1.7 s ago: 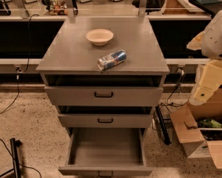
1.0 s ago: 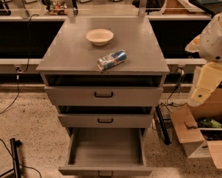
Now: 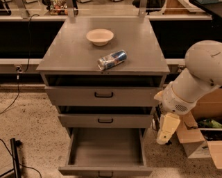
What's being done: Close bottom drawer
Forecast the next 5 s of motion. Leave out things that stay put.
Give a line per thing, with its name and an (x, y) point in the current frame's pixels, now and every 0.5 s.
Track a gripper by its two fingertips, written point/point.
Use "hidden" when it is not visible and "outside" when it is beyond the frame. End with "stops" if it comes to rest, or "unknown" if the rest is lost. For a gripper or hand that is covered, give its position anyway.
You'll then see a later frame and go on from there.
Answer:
robot gripper with yellow fingers: (155, 97)/(161, 142) (146, 111)/(155, 152) (140, 126)/(148, 167) (134, 135)/(142, 176) (130, 129)/(134, 169) (125, 131)/(128, 170) (120, 132)/(123, 172) (114, 136)/(116, 174) (111, 143)/(111, 177) (111, 148)/(110, 177) (113, 160)/(112, 176)

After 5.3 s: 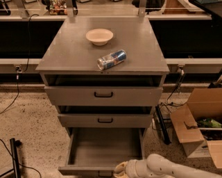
grey drawer with black handle: (106, 152) (106, 152) (106, 152) (106, 152) (106, 152) (106, 152) (106, 152) (106, 150) (106, 148) (106, 143) (106, 139)
robot gripper with yellow fingers: (114, 171)/(114, 174) (119, 175)/(119, 177) (119, 177)/(119, 177) (118, 177)/(118, 177) (118, 177)/(118, 177) (118, 177)/(118, 177) (117, 177)/(117, 177) (116, 176)/(116, 177) (116, 173)/(116, 175) (115, 165)/(115, 167) (114, 160)/(114, 162)

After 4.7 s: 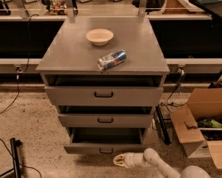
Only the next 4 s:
grey drawer with black handle: (106, 139) (106, 139) (106, 139) (106, 139) (106, 137) (106, 136) (106, 134) stops
robot gripper with yellow fingers: (113, 160)/(113, 162) (114, 160)/(114, 162) (113, 161)/(113, 163) (115, 159)/(115, 161) (114, 155)/(114, 157) (113, 151)/(113, 153) (112, 147)/(112, 149) (112, 145)/(112, 147) (113, 143)/(113, 145)

